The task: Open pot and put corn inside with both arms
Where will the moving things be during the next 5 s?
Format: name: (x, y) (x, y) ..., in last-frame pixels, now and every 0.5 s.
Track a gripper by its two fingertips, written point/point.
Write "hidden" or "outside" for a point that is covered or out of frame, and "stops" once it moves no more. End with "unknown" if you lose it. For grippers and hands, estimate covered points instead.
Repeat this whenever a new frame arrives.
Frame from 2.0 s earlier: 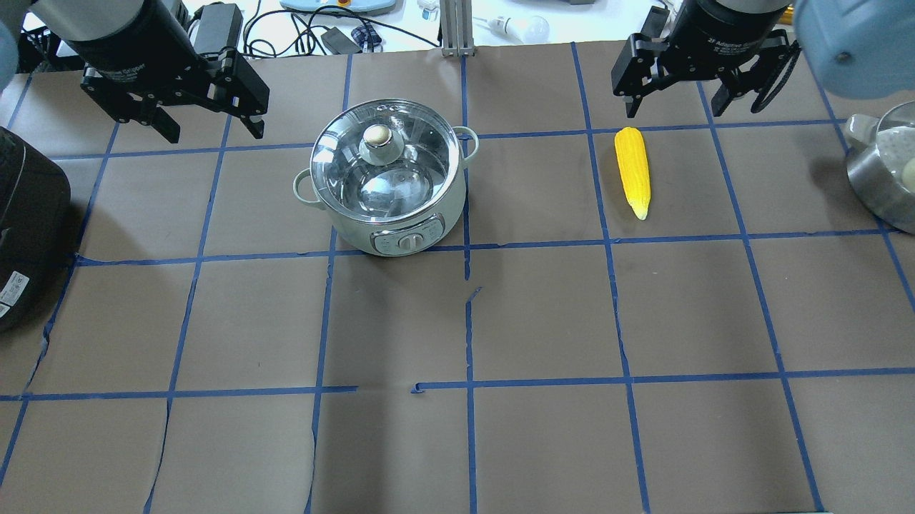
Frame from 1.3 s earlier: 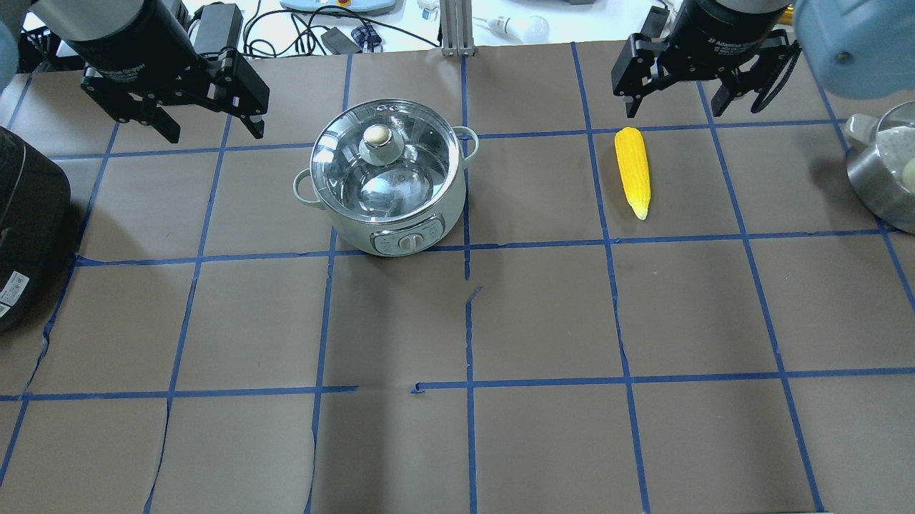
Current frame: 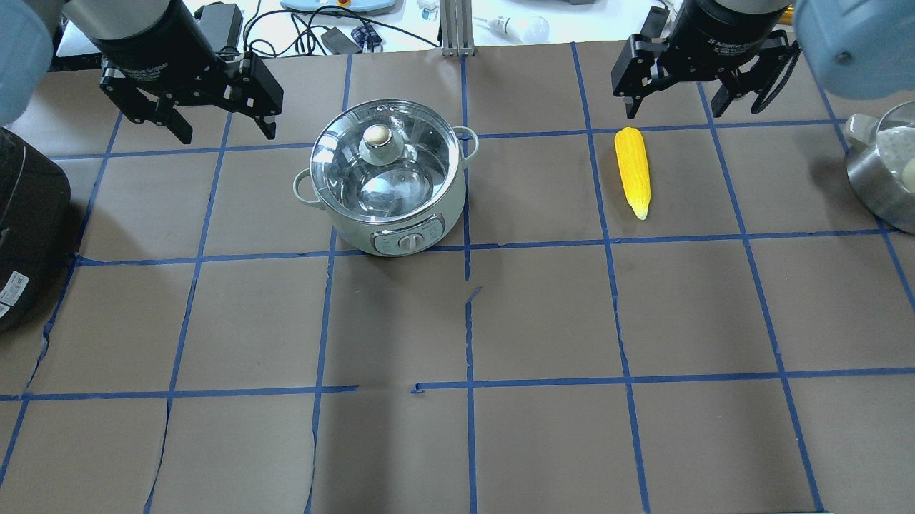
robot's left gripper: (193, 138)/(269, 133) (206, 139)/(282, 134) (219, 133)/(294, 126) (257, 117)/(326, 109) (323, 132)/(383, 122) (347, 137)/(403, 128) (351, 143)/(406, 134) (353, 150)/(405, 143) (357, 147)/(405, 139) (358, 146)/(404, 139) (367, 147)/(396, 142)

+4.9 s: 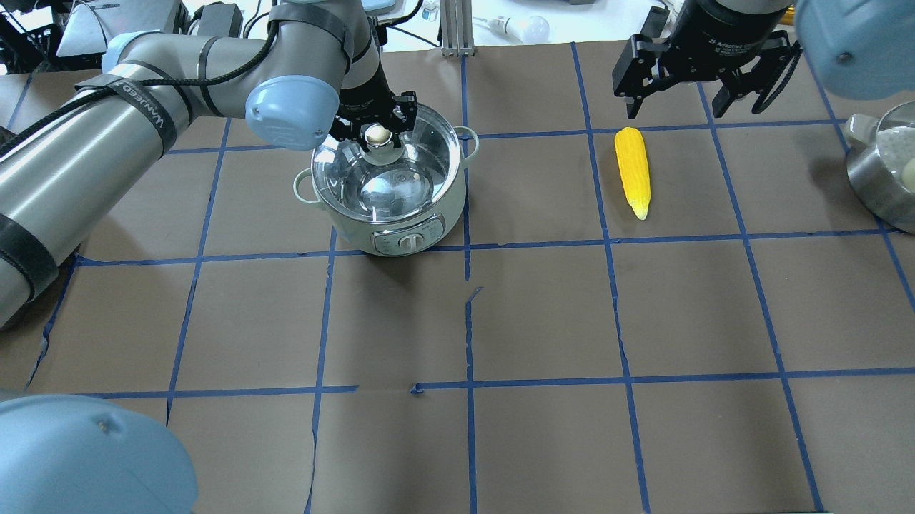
glass pot lid: (385, 160) (354, 142) (323, 124) (223, 125) (173, 177) (173, 206) (183, 227) (189, 241) (192, 249) stops
yellow corn cob: (633, 171) (633, 171) (633, 171) (633, 171) (633, 171) (633, 171) (633, 171) (640, 164) (643, 137) (593, 103) (496, 110)
robot's left gripper: (366, 147)/(397, 142) (365, 141)/(394, 136) (322, 110)/(353, 105) (197, 108)/(228, 104) (141, 167)/(169, 164) (157, 204)/(183, 201) (166, 222)/(191, 219) (169, 229)/(195, 225) (172, 237)/(198, 233) stops
robot's right gripper: (634, 112)/(712, 111) (633, 113)/(712, 111) (638, 110)/(716, 109) (654, 113)/(724, 110) (634, 139)/(691, 137) (618, 158)/(667, 156) (615, 168)/(658, 165) (626, 168)/(647, 166) (643, 134)/(661, 132) (585, 86)/(605, 83) (472, 92)/(491, 90)

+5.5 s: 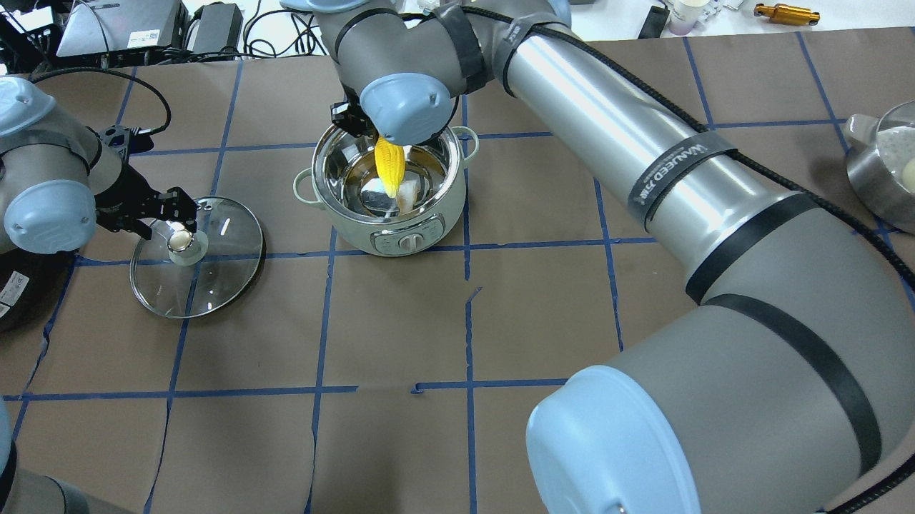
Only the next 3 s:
yellow corn cob: (389, 156) (375, 174) stops
robot's left gripper: (156, 236)/(195, 230) (115, 210)/(173, 202) (101, 169)/(170, 161) (125, 154)/(199, 146) (153, 153)/(229, 143) (195, 142)/(272, 133) (201, 116)/(278, 109)
robot's right gripper: (387, 140)/(406, 137) (370, 167)/(388, 165) (366, 170)/(393, 166) (370, 145)/(428, 135) (471, 123)/(540, 118) (584, 154)/(660, 152) (612, 105)/(691, 106)

